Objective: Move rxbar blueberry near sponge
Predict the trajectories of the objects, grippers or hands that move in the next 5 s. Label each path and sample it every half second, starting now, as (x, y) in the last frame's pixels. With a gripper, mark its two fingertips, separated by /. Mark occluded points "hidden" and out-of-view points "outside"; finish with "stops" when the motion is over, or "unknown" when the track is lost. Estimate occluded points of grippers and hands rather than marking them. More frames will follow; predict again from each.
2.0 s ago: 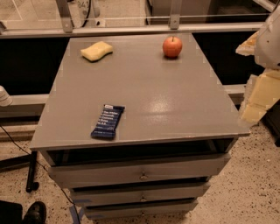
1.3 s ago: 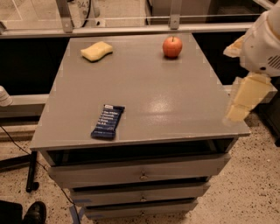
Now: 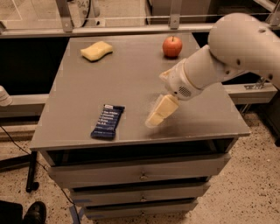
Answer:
dark blue RXBAR snack bar: (108, 122) (108, 122) (108, 122) (108, 122) (108, 122) (108, 117) (113, 109) (132, 98) (151, 86) (145, 82) (139, 67)
robot gripper with yellow fingers: (149, 126)/(160, 77) (133, 129)/(148, 83) (120, 132)/(137, 86) (109, 136)/(127, 91) (101, 139)/(117, 98) (102, 129)/(113, 101) (108, 118)/(115, 96) (127, 98)/(130, 86) (146, 78)/(145, 75) (142, 69)/(141, 66) (135, 57)/(134, 54)

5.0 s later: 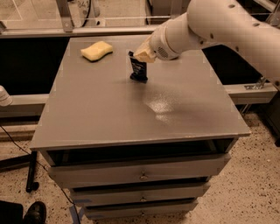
dark blue RXBAR snack bar: (139, 67) (124, 63) (111, 58) (107, 55) (107, 53) (111, 53) (115, 53) (115, 54) (115, 59) stops
robot gripper with yellow fingers: (135, 57)/(134, 54) (123, 51)/(122, 48) (111, 45)/(110, 43) (107, 43)/(106, 40) (107, 42)/(106, 39) (112, 42)/(111, 40) (116, 42)/(115, 40) (116, 45)/(117, 38) (114, 51)/(120, 34) (112, 58)/(133, 21) (122, 68)/(145, 26)

